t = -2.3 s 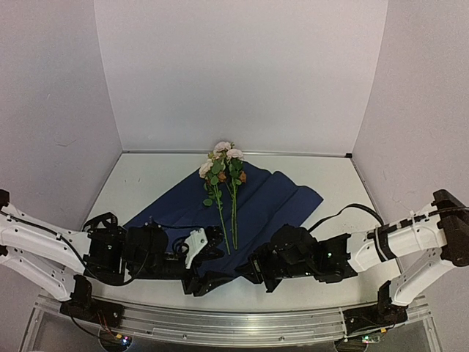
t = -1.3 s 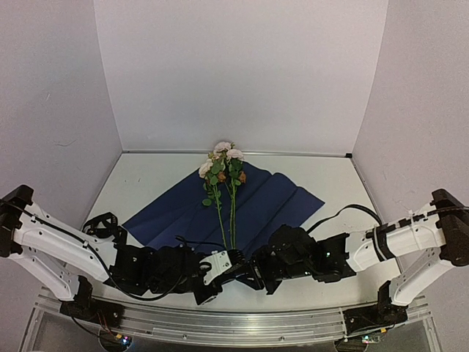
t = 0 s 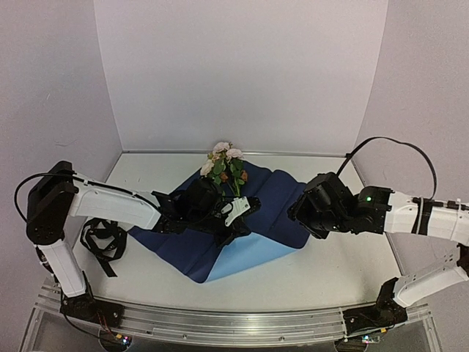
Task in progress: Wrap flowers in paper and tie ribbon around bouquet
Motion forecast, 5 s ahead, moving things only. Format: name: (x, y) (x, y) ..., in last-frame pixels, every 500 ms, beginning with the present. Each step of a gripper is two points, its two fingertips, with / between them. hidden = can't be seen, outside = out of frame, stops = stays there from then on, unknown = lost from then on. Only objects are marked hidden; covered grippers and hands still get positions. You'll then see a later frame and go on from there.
blue wrapping paper: (225, 216) (225, 215) (227, 212) (227, 210) (227, 207) (226, 206) (225, 206) (224, 207) (223, 208) (221, 210) (222, 213)
left gripper: (251, 231)/(249, 234) (248, 215)/(246, 218) (247, 202)/(246, 205) (249, 199)/(248, 202) (251, 196)/(249, 199) (243, 183)/(241, 189) (232, 189)/(229, 196) (223, 202)/(215, 210) (216, 210)/(203, 218) (211, 215)/(197, 223) (210, 226)/(197, 236)
right gripper: (288, 213)/(295, 221) (274, 218)/(279, 225) (256, 220)/(260, 226) (252, 226)/(256, 232) (250, 232)/(255, 237) (249, 232)/(257, 239) (247, 230)/(258, 241) stops

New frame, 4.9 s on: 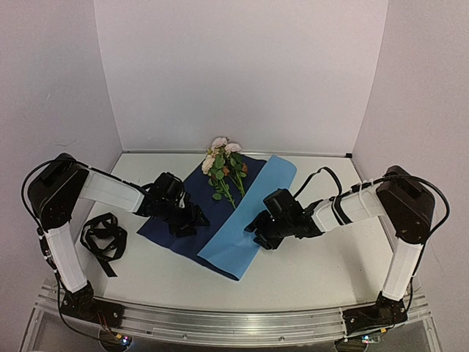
blue wrapping paper: (222, 213) (222, 213) (222, 213) (222, 213) (222, 213) (222, 213) (222, 213) (222, 210) (223, 207) (229, 206) (230, 206)
left gripper: (210, 224)/(196, 233) (214, 238)/(199, 247) (215, 243)/(201, 251) (217, 245)/(203, 253) (218, 247)/(205, 255) (218, 242)/(210, 247) (218, 238)/(215, 240) (229, 215)/(227, 218) (239, 197)/(237, 200) (245, 190)/(243, 194) (244, 192)/(242, 196)
right gripper: (245, 229)/(254, 240) (244, 229)/(254, 240) (244, 230)/(254, 241) (244, 230)/(254, 241) (244, 230)/(254, 241) (245, 230)/(254, 241) (245, 231)/(255, 242) (262, 214)/(267, 222) (277, 194)/(279, 201) (286, 171)/(289, 178) (284, 178)/(291, 184)

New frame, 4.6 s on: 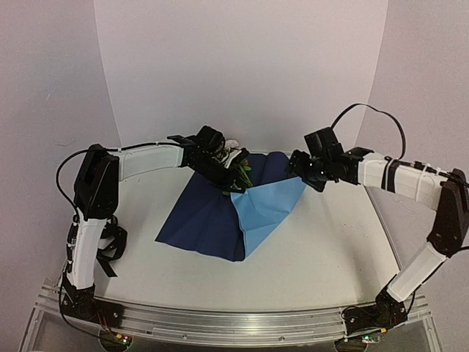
left gripper: (246, 189)/(244, 193) (243, 193)/(241, 196) (241, 196)/(238, 200) (238, 198)/(235, 202) (233, 192)/(231, 196) (233, 186)/(231, 190) (235, 184)/(232, 188) (236, 188)/(234, 192) (239, 193)/(236, 197) (243, 192)/(240, 196) (245, 193)/(243, 197)
right gripper: (287, 168)/(290, 175) (284, 180)/(291, 185) (280, 192)/(292, 196) (277, 202)/(293, 205) (279, 196)/(292, 202) (281, 202)/(289, 207) (273, 218)/(277, 224) (264, 206)/(271, 213) (254, 180)/(262, 190) (242, 167)/(247, 177) (240, 180)/(247, 188)

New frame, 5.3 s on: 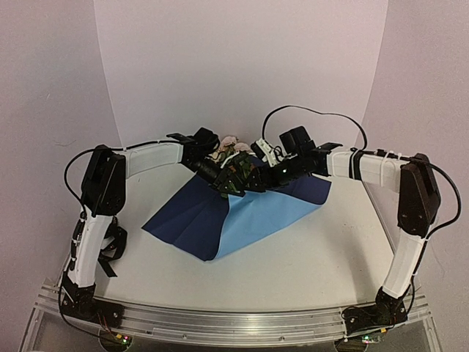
left gripper: (245, 194)/(243, 197) (246, 195)/(244, 198) (248, 193)/(245, 196) (234, 196)/(227, 201) (220, 199)/(210, 205) (210, 204)/(199, 210) (205, 211)/(194, 216) (210, 212)/(199, 216) (227, 207)/(217, 212) (232, 209)/(224, 213) (230, 215)/(223, 219)
right gripper: (243, 185)/(249, 191) (247, 188)/(247, 195) (251, 194)/(252, 198) (253, 192)/(257, 197) (255, 191)/(261, 197) (255, 190)/(262, 196) (255, 190)/(261, 196) (255, 190)/(260, 195) (257, 190)/(261, 194) (260, 184)/(264, 189) (266, 176)/(270, 181)

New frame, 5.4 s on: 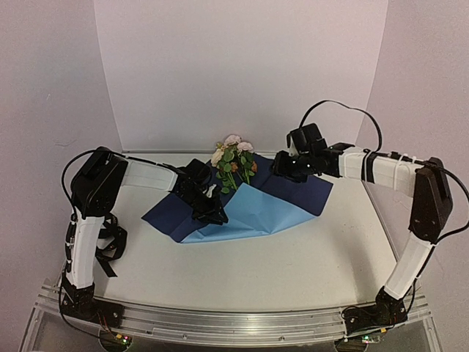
left gripper: (228, 221)/(222, 224) (228, 221)/(222, 224) (228, 221)/(222, 224) (227, 221)/(221, 224) (226, 220)/(220, 223) (225, 220)/(219, 223) (224, 220)/(219, 223) (224, 219)/(219, 222) (227, 216)/(219, 219) (250, 217)/(238, 218) (253, 216)/(240, 218)
right gripper: (271, 168)/(276, 175) (270, 215)/(281, 222) (273, 227)/(281, 234) (280, 229)/(288, 235) (292, 226)/(300, 233) (305, 223)/(313, 230) (308, 220)/(315, 227) (290, 217)/(296, 223) (287, 224)/(293, 229) (288, 227)/(294, 232) (291, 223)/(296, 229)

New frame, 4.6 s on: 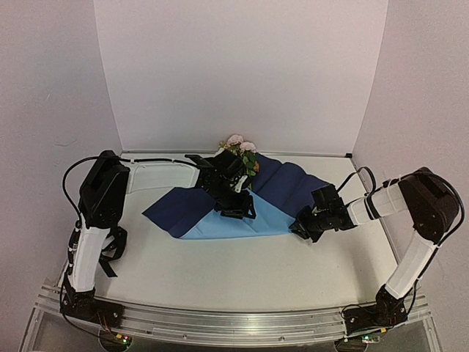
left gripper: (255, 217)/(243, 218) (252, 216)/(240, 218) (249, 208)/(238, 210) (248, 208)/(237, 209) (235, 201)/(222, 204) (222, 196)/(208, 200) (226, 206)/(215, 209) (231, 207)/(223, 210) (237, 204)/(232, 206) (241, 202)/(238, 204) (242, 204)/(239, 206)
right gripper: (289, 227)/(294, 232) (292, 222)/(296, 228) (287, 216)/(293, 222) (271, 213)/(278, 218) (263, 214)/(271, 218) (265, 215)/(273, 219) (265, 215)/(273, 219) (266, 215)/(274, 219) (267, 215)/(275, 219) (270, 216)/(277, 221) (275, 219)/(278, 225)

